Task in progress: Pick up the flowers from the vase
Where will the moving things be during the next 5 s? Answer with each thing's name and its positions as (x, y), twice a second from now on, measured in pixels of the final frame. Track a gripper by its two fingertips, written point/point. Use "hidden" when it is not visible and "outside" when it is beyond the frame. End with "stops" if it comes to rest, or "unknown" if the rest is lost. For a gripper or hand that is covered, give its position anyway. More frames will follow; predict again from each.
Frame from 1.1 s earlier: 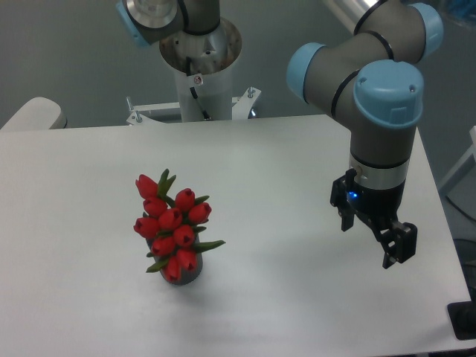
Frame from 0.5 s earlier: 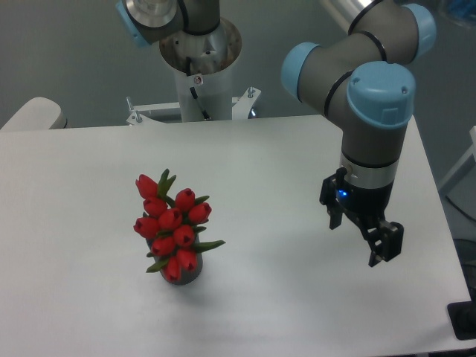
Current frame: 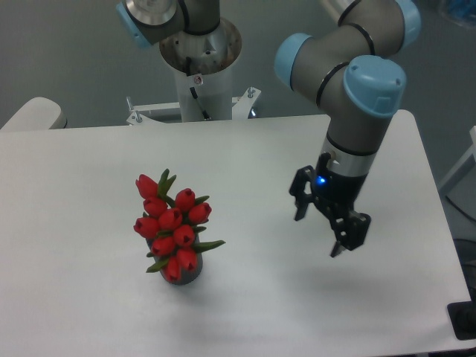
red tulip bouquet: (173, 228) (173, 228) (173, 228) (173, 228) (173, 228) (173, 228) (170, 228) (164, 225) (162, 223) (168, 218) (170, 206)
gripper: (335, 254)/(301, 221) (297, 243)/(262, 212) (246, 235)/(213, 201) (212, 229)/(181, 194) (196, 239)/(166, 203) (184, 243)/(155, 207) (177, 245)/(150, 210) (170, 242)/(155, 222) (170, 239)/(159, 225) (176, 237)/(165, 223) (175, 225)/(162, 212)

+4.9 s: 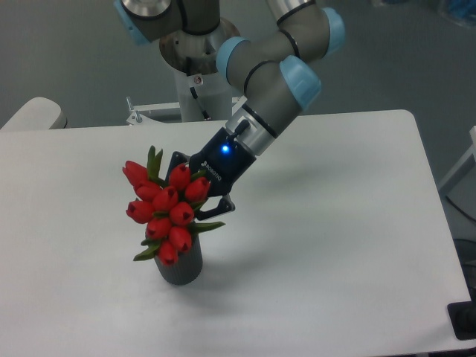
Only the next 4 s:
red tulip bouquet: (169, 210) (176, 193) (184, 173) (198, 158) (242, 159) (308, 190) (356, 218) (364, 223) (363, 224)
gripper: (173, 228)/(160, 214) (177, 217)/(163, 203) (183, 200)/(167, 185) (192, 188)/(175, 175) (227, 184)/(208, 172) (310, 221)/(289, 209) (358, 246)/(337, 236) (364, 247)/(343, 238) (361, 248)/(341, 239)

